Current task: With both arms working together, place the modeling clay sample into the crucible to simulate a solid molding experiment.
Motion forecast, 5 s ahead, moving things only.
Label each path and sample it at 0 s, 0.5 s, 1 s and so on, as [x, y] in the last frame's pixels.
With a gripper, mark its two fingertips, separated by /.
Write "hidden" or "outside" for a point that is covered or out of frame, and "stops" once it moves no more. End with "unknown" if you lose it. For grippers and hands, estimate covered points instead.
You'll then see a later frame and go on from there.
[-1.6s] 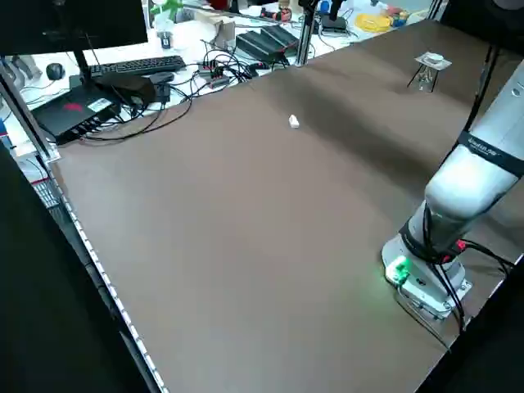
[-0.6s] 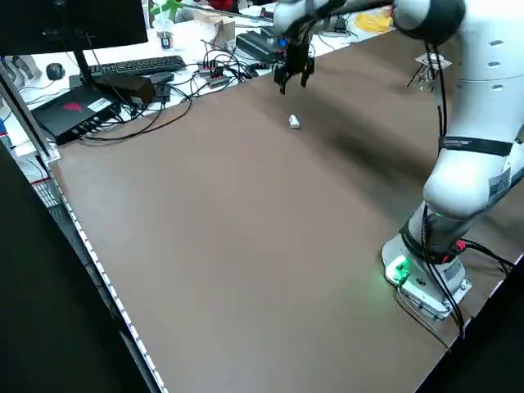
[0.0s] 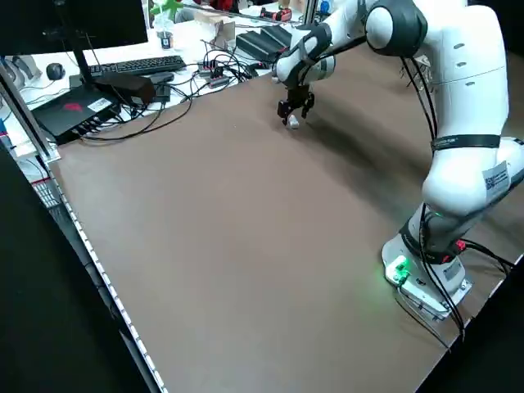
white modeling clay: [294, 122] [294, 122] [295, 122] [295, 122] [296, 121] [301, 105] [325, 84] [353, 63] [375, 48] [388, 42] [397, 37]
left gripper: [285, 124]/[304, 117] [288, 127]/[303, 121] [291, 129]/[301, 125] [291, 128]/[300, 125] [292, 127]/[299, 125] [298, 110]/[304, 108] [323, 90]/[327, 87] [352, 70]/[355, 65] [375, 55]/[376, 50] [389, 49]/[389, 44] [397, 44]/[397, 39]

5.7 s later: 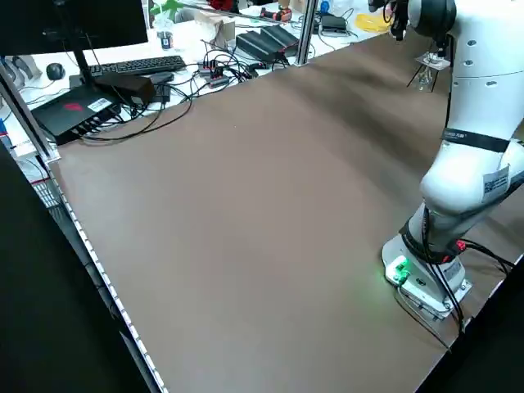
white ceramic crucible: [435, 58] [435, 58] [435, 58] [435, 56] [429, 52] [422, 49] [419, 47] hidden hidden hidden hidden
left gripper: [399, 40]/[398, 35] [398, 40]/[397, 35] [397, 38]/[397, 34] [400, 36]/[399, 32] [410, 34]/[409, 29] [420, 32]/[419, 27] [424, 32]/[422, 27] [423, 33]/[422, 28] stops
right gripper: [438, 56]/[445, 57] [438, 58]/[443, 58] [438, 57]/[442, 58] [438, 55]/[443, 56] [432, 52]/[436, 53] [426, 49]/[430, 50] [423, 47]/[427, 48] [424, 43]/[428, 44] [426, 37]/[430, 38] stops

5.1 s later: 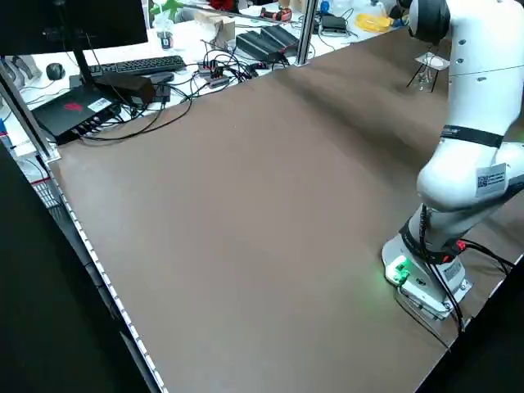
left gripper: [420, 35]/[418, 30] [419, 36]/[416, 31] [418, 37]/[413, 31] [413, 34]/[418, 28] [398, 34]/[410, 28] [369, 40]/[383, 31] [340, 45]/[356, 35] [310, 39]/[333, 36] [292, 35]/[318, 37] outside outside
right gripper: [427, 36]/[431, 37] [427, 36]/[431, 37] [427, 36]/[431, 37] [427, 36]/[431, 37] [427, 36]/[431, 37] [428, 37]/[432, 37] [428, 37]/[432, 38] [433, 46]/[437, 46] [436, 52]/[440, 53] [437, 54]/[441, 55] [438, 56]/[442, 57]

